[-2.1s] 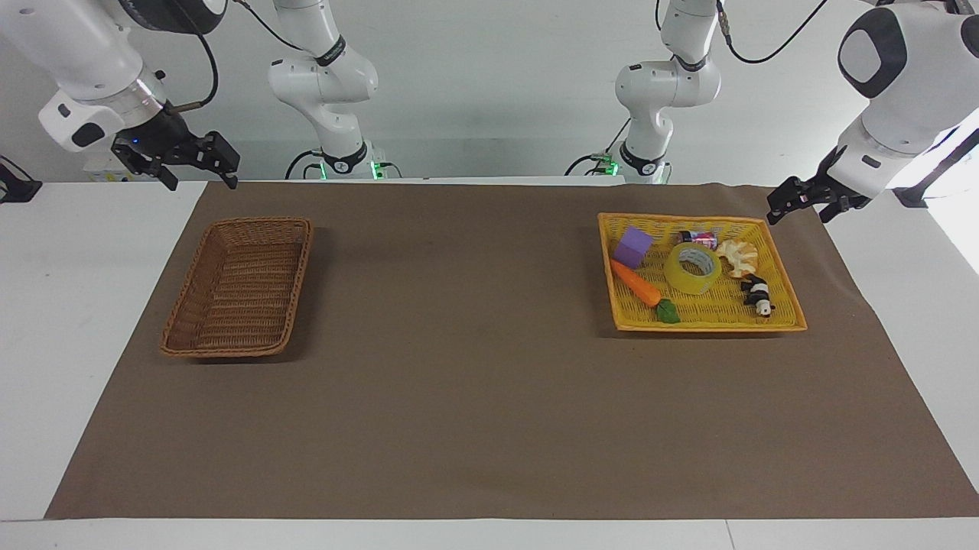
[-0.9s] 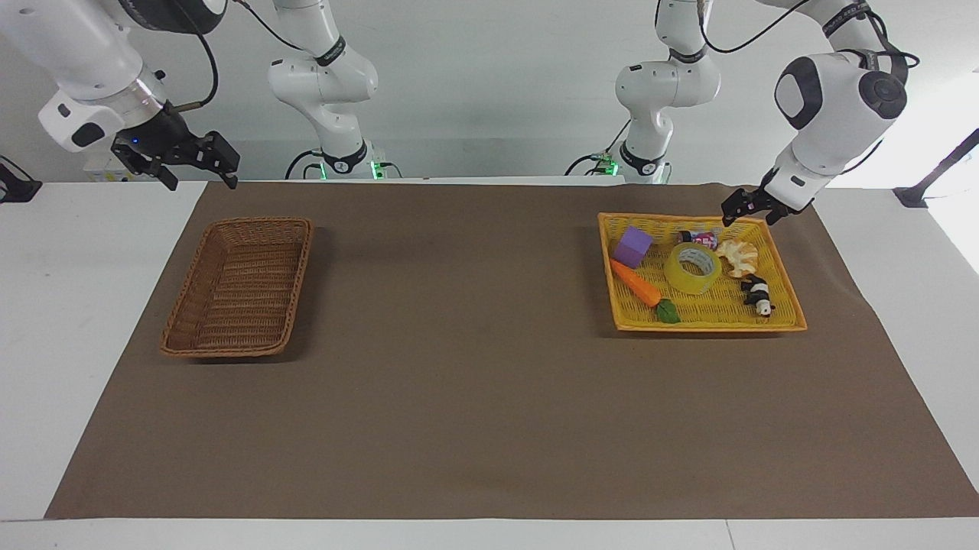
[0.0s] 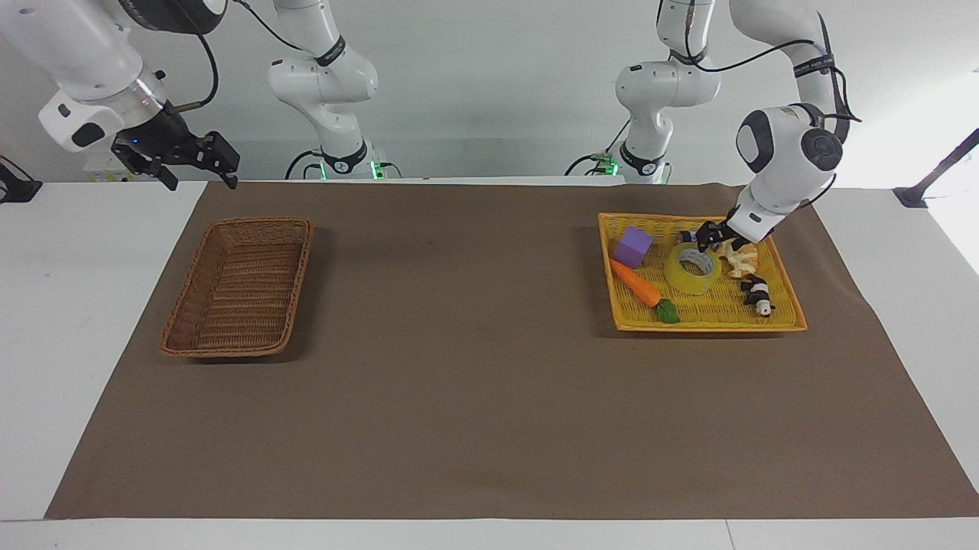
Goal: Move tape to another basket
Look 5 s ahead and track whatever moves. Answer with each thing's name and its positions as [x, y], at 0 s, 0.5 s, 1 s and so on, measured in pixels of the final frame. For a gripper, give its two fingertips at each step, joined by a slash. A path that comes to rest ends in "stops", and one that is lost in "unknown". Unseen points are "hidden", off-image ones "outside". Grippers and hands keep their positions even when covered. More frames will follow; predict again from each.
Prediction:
yellow tape roll: [693, 269] [693, 269] [693, 269] [693, 268] [697, 262] [674, 250] [599, 242] [555, 231] [548, 229] stops
robot's left gripper: [702, 250]/[733, 248] [695, 256]/[725, 255] [691, 263]/[718, 262] [690, 266]/[710, 266] [705, 264]/[715, 264] [696, 258]/[705, 258] [611, 252]/[619, 252] [558, 235]/[567, 235] stops
robot's right gripper: [177, 186]/[233, 184] [177, 186]/[233, 184] [177, 186]/[233, 184] [177, 186]/[233, 184] [177, 186]/[233, 184] [177, 186]/[233, 184] [177, 186]/[233, 184] [201, 188]/[255, 179] [295, 195]/[330, 164] [399, 216]/[420, 183] [480, 229]/[502, 201]

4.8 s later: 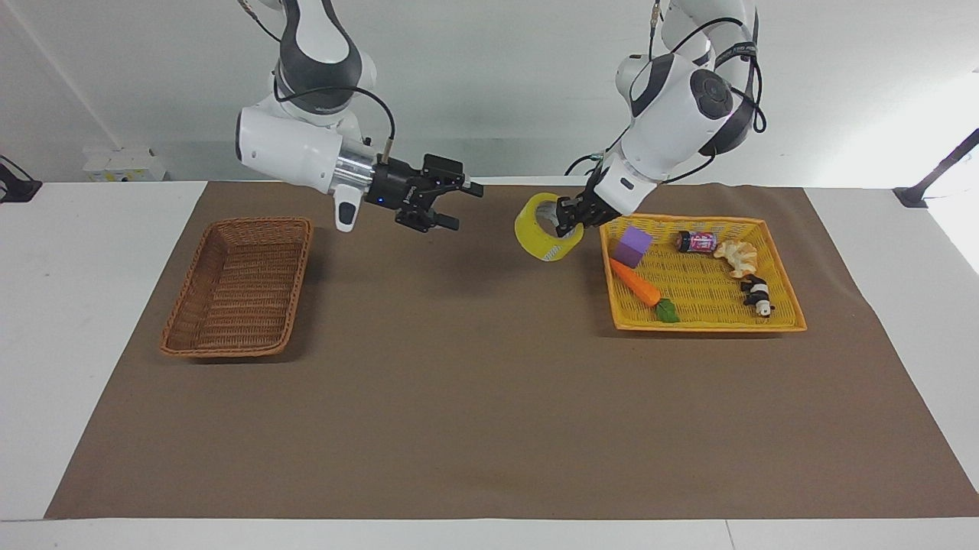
yellow tape roll: [548, 226] [546, 223] [545, 222] [545, 222] [545, 222] [545, 222] [542, 223] [459, 239] [343, 246] [262, 248] [255, 264]
robot's left gripper: [560, 234]/[570, 234] [558, 229]/[567, 229] [557, 229]/[566, 229] [557, 229]/[566, 229] [557, 229]/[566, 229] [558, 228]/[567, 229] [557, 208]/[579, 210] [655, 219]/[693, 212] [730, 217]/[764, 208] [747, 210]/[784, 200] [758, 202]/[798, 191]
robot's right gripper: [457, 224]/[480, 193] [495, 241]/[518, 216] [508, 235]/[531, 211] [513, 232]/[535, 208] [521, 229]/[541, 208] [527, 227]/[540, 214] [527, 227]/[540, 214] [458, 250]/[469, 235] [317, 251]/[323, 237] [240, 256]/[245, 242] [239, 269]/[245, 255]

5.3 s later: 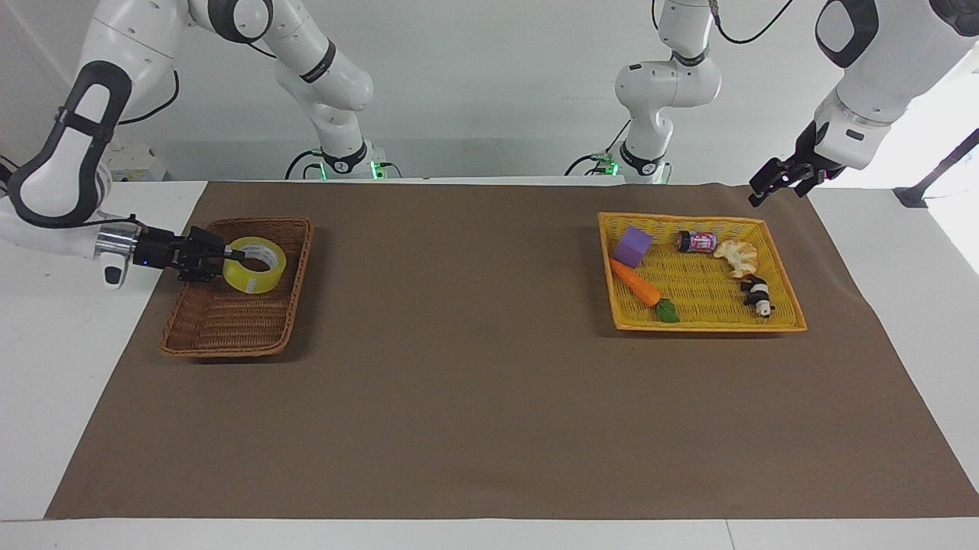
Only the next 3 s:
yellow tape roll: [254, 266] [254, 269] [248, 276] [249, 279] [240, 291] stops
robot's right gripper: [239, 272]/[245, 258] [240, 276]/[246, 262] [232, 282]/[244, 258] [220, 288]/[241, 260] [196, 271]/[229, 240] [210, 225]/[263, 209] [176, 188]/[237, 183]

